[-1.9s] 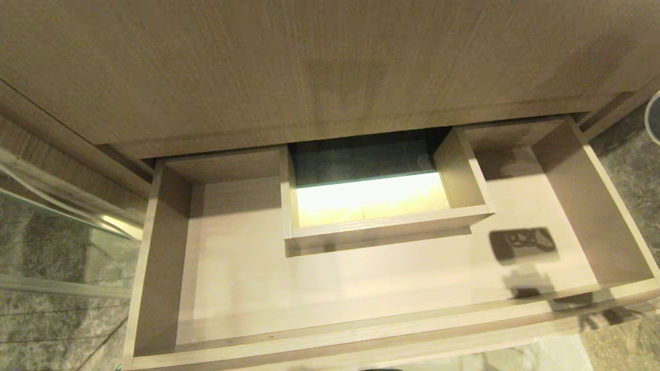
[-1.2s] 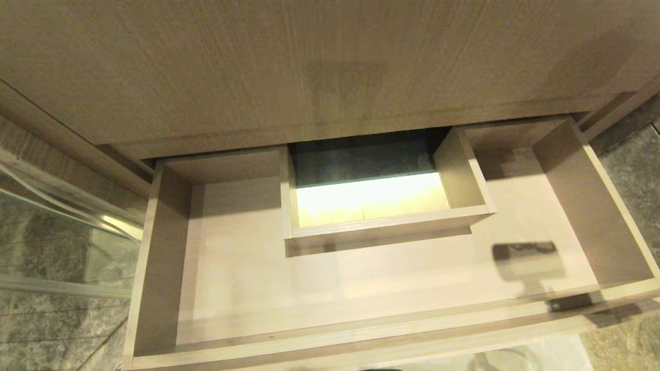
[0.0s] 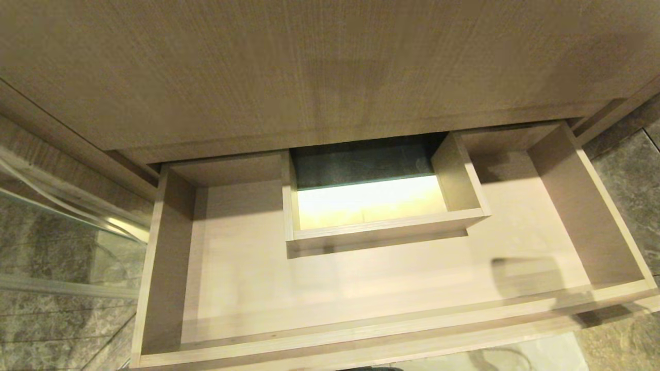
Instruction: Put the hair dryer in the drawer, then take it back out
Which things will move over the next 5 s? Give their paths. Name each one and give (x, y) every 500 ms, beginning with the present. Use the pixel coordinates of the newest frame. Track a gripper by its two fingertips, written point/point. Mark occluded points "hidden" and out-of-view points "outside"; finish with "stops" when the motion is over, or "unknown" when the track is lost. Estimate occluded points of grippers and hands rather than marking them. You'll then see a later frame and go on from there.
wooden drawer: (384, 255) (379, 262) (377, 267) (375, 271) (374, 273) (375, 276) (375, 288) (377, 308) (378, 325) stops
robot's right gripper: outside outside outside outside outside outside outside outside outside outside (610, 89)/(632, 72)

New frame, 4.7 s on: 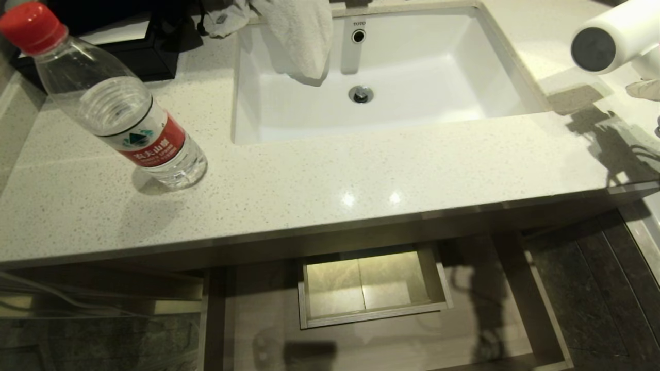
white hair dryer: (641, 52) (632, 73) (627, 91) (623, 93) (621, 94) (621, 94) (621, 94) (621, 94) (609, 81) (588, 57) (569, 34)
wooden drawer: (378, 325) (378, 325) (378, 325) (378, 325) (378, 325) (378, 325) (378, 325) (378, 325) (377, 313) (375, 292) (373, 269)
robot's right gripper: (629, 76)/(658, 60) (604, 94)/(626, 78) (598, 108)/(618, 93) (588, 111)/(622, 86) (608, 100)/outside outside outside outside outside outside outside

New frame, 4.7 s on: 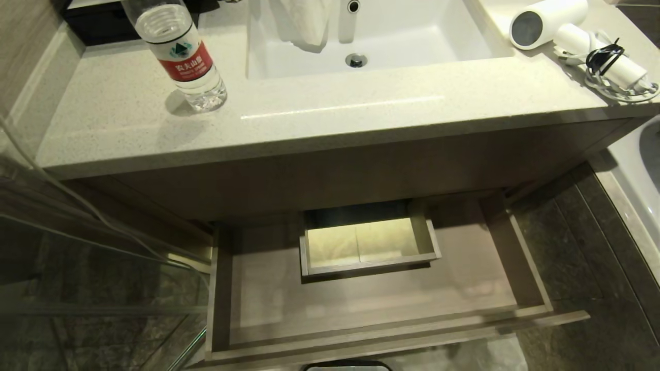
white hair dryer: (579, 45) (560, 24) (558, 20) (595, 11) (627, 4) hidden hidden hidden hidden hidden hidden
wooden drawer: (374, 281) (371, 258) (371, 254) (372, 250) (373, 246) (376, 242) (379, 244) (381, 250) stops
robot's right gripper: outside outside outside outside outside outside outside outside outside outside (645, 340)/(647, 340)

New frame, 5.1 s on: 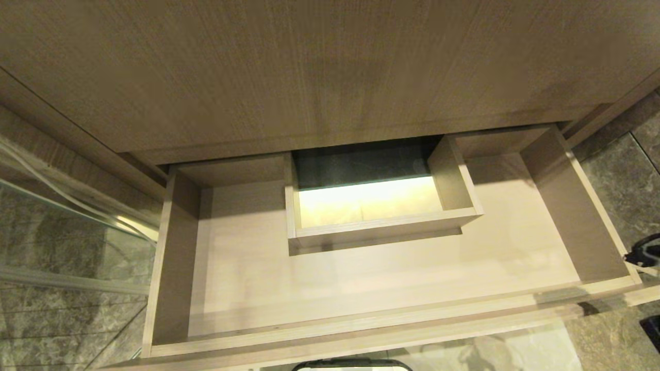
wooden drawer: (381, 251) (381, 251) (375, 220) (370, 186) (363, 150) stops
robot's right gripper: (639, 342)/(641, 341) (593, 314)/(595, 314) (570, 272)/(571, 272) (556, 183)/(557, 183) (564, 154)/(565, 154) (589, 191)/(590, 190) (615, 280)/(616, 279) outside outside outside outside

